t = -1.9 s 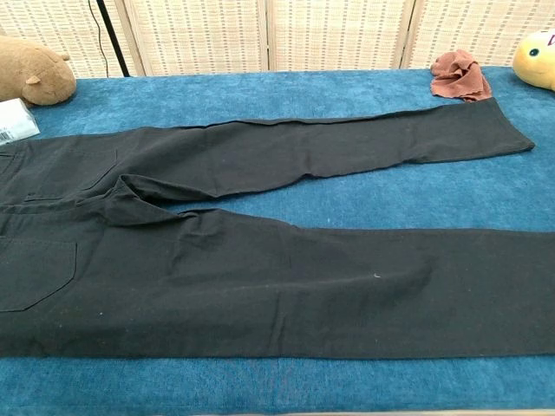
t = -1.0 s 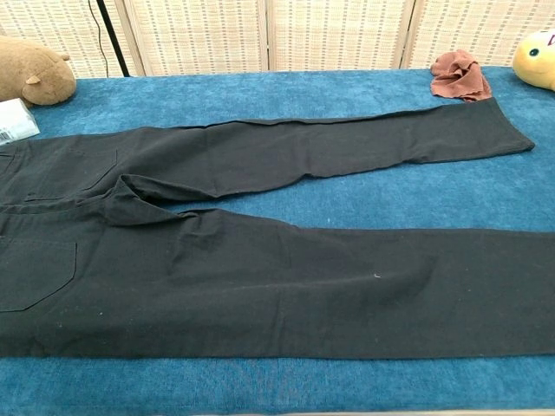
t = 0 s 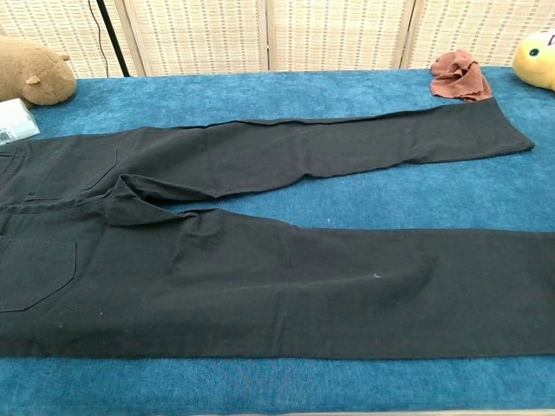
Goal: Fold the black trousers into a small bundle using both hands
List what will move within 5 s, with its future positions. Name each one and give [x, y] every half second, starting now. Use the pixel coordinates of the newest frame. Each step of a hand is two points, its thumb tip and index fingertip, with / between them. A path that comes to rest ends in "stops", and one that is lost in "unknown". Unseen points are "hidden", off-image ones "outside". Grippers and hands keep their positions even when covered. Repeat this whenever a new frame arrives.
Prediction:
right robot hand: outside outside [553, 290]/[552, 246] [553, 288]/[551, 241] [553, 282]/[549, 231] [553, 278]/[547, 227] [553, 277]/[538, 231] [553, 279]/[537, 242] [553, 275]/[536, 241] [553, 273]/[537, 240] [553, 272]/[540, 239]

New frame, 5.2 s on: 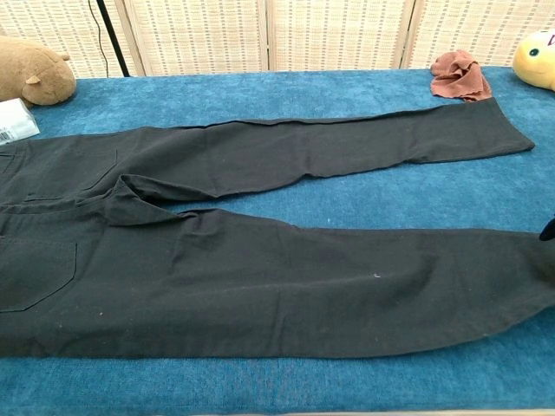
black trousers: [250, 241] [249, 241] [249, 239] [249, 238] [248, 231] [248, 213] [255, 185] [251, 163] [245, 159] [245, 153] [244, 151]
left robot hand: outside outside outside outside outside outside outside outside [9, 122]/[14, 106] [6, 112]/[9, 97] [4, 106]/[7, 91]
right robot hand: [553, 271]/[540, 238] [553, 270]/[542, 237] [553, 270]/[542, 237] [553, 270]/[544, 237] [550, 250]/[541, 221] [540, 199]/[532, 184] [495, 147]/[487, 128] [473, 122]/[465, 100] [467, 118]/[460, 99] [462, 109]/[457, 89] [461, 109]/[456, 89]

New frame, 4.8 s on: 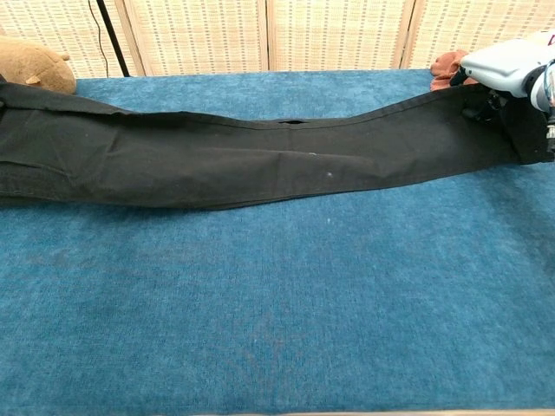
left robot hand: [3, 105]/[5, 90] [6, 108]/[9, 93] [4, 107]/[7, 92] [3, 104]/[5, 89] [22, 112]/[34, 96] [29, 109]/[28, 55] [24, 78]/[12, 9] [13, 78]/[4, 12] [8, 76]/[0, 11] [18, 115]/[12, 45] [29, 182]/[34, 105]
right robot hand: [463, 113]/[458, 93] [458, 103]/[453, 84] [473, 121]/[439, 55] [507, 104]/[478, 31] [519, 102]/[490, 23] [533, 100]/[505, 14] [546, 100]/[519, 10] outside outside outside outside

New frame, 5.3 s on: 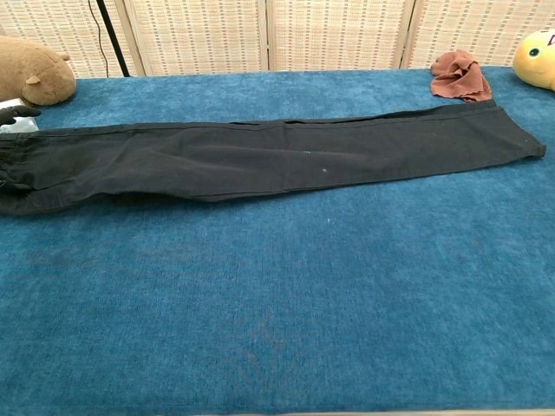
black trousers: [241, 159] [242, 159] [242, 159] [242, 159] [242, 159] [241, 159] [238, 158] [229, 160] [216, 163] [209, 165] [201, 172]
left robot hand: [33, 188]/[40, 113] outside [0, 201]/[10, 127] [5, 206]/[22, 131] [5, 202]/[25, 132] [6, 182]/[21, 150] outside outside outside outside outside

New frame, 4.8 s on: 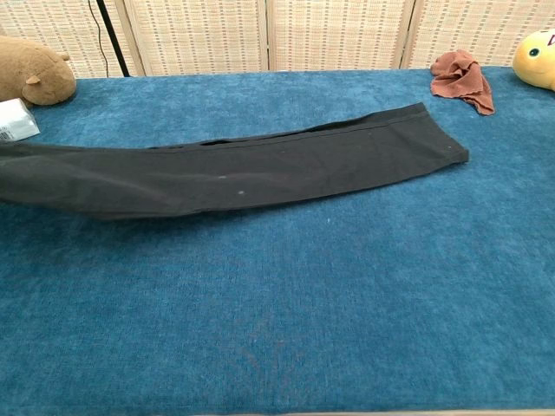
black trousers: [203, 169] [199, 176] [196, 169] [207, 154] [236, 148] [253, 148] [276, 153] [274, 170] stops
left robot hand: outside outside outside outside outside outside [310, 12]/[334, 0] [281, 27]/[309, 0] [185, 87]/[235, 10] [124, 155]/[174, 100] [109, 197]/[153, 162]

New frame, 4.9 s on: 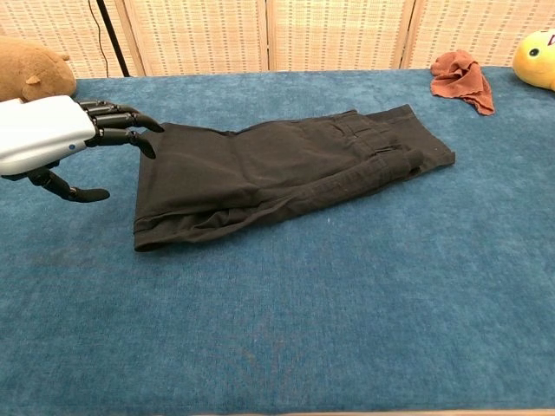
left robot hand: [108, 195]/[154, 158] [110, 206]/[150, 177] [140, 206]/[177, 178] [149, 208]/[187, 184] [153, 205]/[199, 177] [157, 182]/[187, 179] [154, 174]/[179, 180] [133, 191]/[183, 158] [129, 196]/[184, 152] [143, 194]/[195, 149] [153, 182]/[179, 166]

